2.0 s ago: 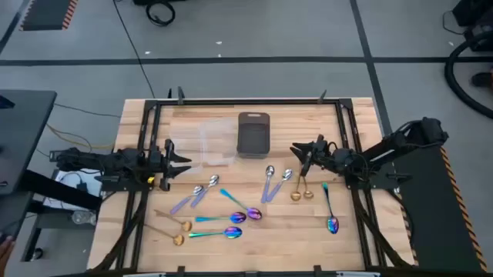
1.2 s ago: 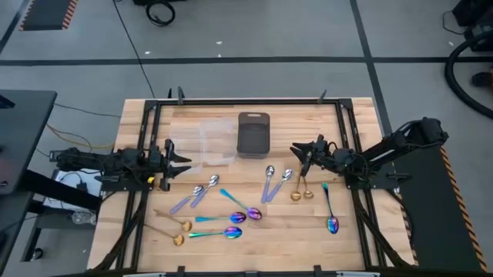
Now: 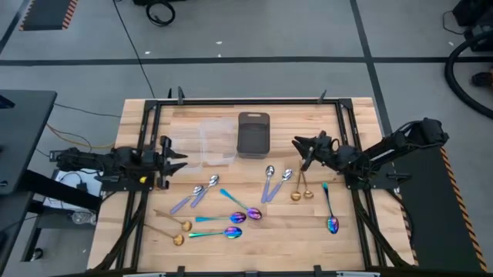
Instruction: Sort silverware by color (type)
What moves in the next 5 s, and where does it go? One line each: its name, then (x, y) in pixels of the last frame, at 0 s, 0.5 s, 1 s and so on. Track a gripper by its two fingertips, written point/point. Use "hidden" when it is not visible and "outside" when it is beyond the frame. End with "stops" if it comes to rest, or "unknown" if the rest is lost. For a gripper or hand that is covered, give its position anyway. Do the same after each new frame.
silver spoon with lavender handle: (267, 183) (267, 183) (267, 183) (267, 183) (267, 183) (267, 183) (267, 183) (260, 179) (255, 175) stops
robot's left gripper: (188, 156)/(187, 163) (185, 144)/(186, 151) (197, 145)/(198, 151) (207, 153)/(208, 159) (211, 154)/(212, 162) (211, 162)/(212, 170) (210, 168)/(211, 176) stops
robot's right gripper: (292, 141)/(294, 137) (277, 145)/(279, 141) (262, 151)/(264, 146) (262, 171)/(264, 166) (277, 187)/(277, 180) (280, 186)/(278, 180) (284, 189)/(281, 182) (283, 186)/(282, 185) (280, 187)/(280, 186) (277, 185)/(277, 185) (270, 181)/(270, 181)

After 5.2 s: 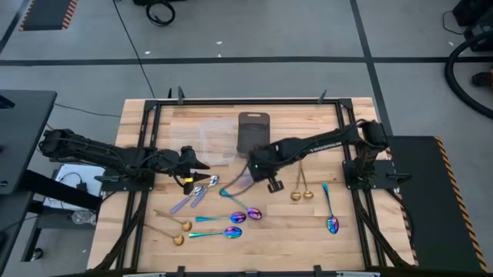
robot's left gripper: (210, 168)/(211, 176) (210, 169)/(210, 176) (210, 169)/(210, 176) (210, 169)/(210, 176) (208, 161)/(209, 169) (206, 149)/(209, 157) stops
robot's right gripper: (261, 174)/(261, 174) (245, 151)/(245, 150) (251, 131)/(251, 131) (251, 130)/(252, 130) (254, 132)/(254, 132) (258, 136)/(258, 136) (256, 138)/(257, 137) (255, 139)/(257, 137) (241, 158)/(241, 154) (254, 174)/(252, 166) (259, 179)/(257, 171)

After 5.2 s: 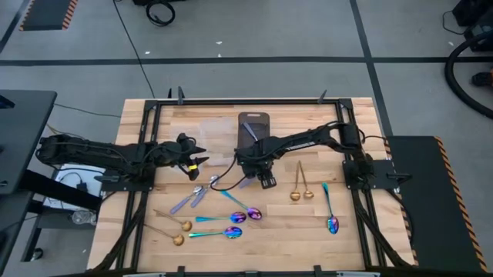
silver spoon with lavender handle: (255, 175) hidden hidden hidden hidden hidden hidden hidden (250, 134) stops
robot's right gripper: (262, 177)/(260, 170) (264, 176)/(263, 174) (264, 175)/(264, 174) (261, 175)/(261, 175) (261, 174)/(261, 174) (260, 174)/(260, 174) (251, 157)/(251, 157) (246, 132)/(246, 132) (249, 133)/(249, 133) (254, 137)/(254, 137) (255, 138)/(256, 137)

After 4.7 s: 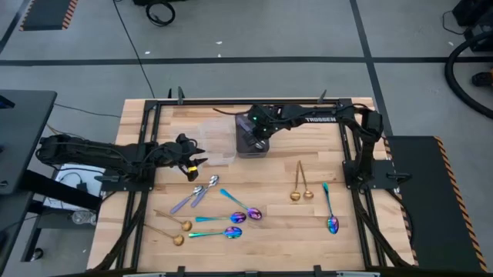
robot's left gripper: (205, 151)/(208, 159) (205, 151)/(208, 159) (205, 156)/(207, 163) (199, 167)/(201, 174) (195, 182)/(198, 189) (196, 191)/(199, 197) (197, 204)/(197, 212) (185, 217)/(185, 226) (172, 215)/(173, 224) (174, 213)/(173, 224) (179, 215)/(177, 223)
robot's right gripper: (255, 138)/(255, 138) (256, 138)/(258, 137) (249, 136)/(253, 131) (231, 147)/(233, 139) (231, 162)/(232, 154) (236, 175)/(237, 167) (243, 185)/(244, 177) stops

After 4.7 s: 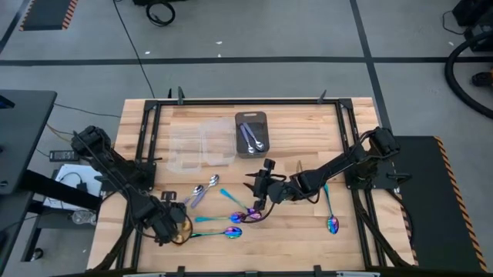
gold spoon: (175, 220) (175, 220) (175, 220) (175, 218) (177, 214) (181, 198) (184, 180) (181, 166) (177, 155) (182, 146) (183, 149)
robot's left gripper: (176, 215)/(174, 225) (179, 217)/(177, 224) (179, 219)/(178, 220) (180, 215)/(180, 216) (182, 213)/(182, 214) (189, 202)/(189, 203) (192, 176)/(193, 177) (187, 162)/(187, 162) (183, 151)/(184, 152) (187, 142)/(187, 143) (189, 143)/(190, 144)

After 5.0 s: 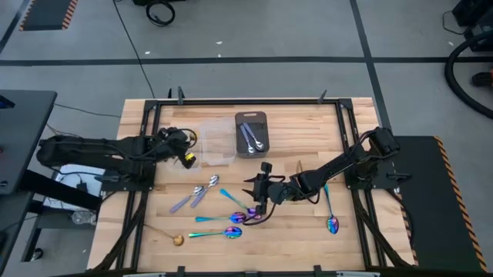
robot's left gripper: (189, 143)/(190, 144) (187, 145)/(188, 146) (187, 146)/(187, 147) (185, 146)/(188, 148) (194, 141)/(197, 146) (202, 172)/(202, 179) (199, 190)/(200, 197) (191, 197)/(193, 202) (188, 199)/(190, 204) (197, 193)/(198, 199) (213, 196)/(214, 202)
robot's right gripper: (243, 190)/(244, 181) (243, 190)/(244, 182) (243, 190)/(244, 182) (243, 191)/(244, 183) (243, 191)/(244, 183) (244, 189)/(245, 182) (244, 188)/(245, 181) (244, 188)/(245, 181) (255, 171)/(258, 165) (251, 180)/(253, 173) (256, 182)/(258, 175)

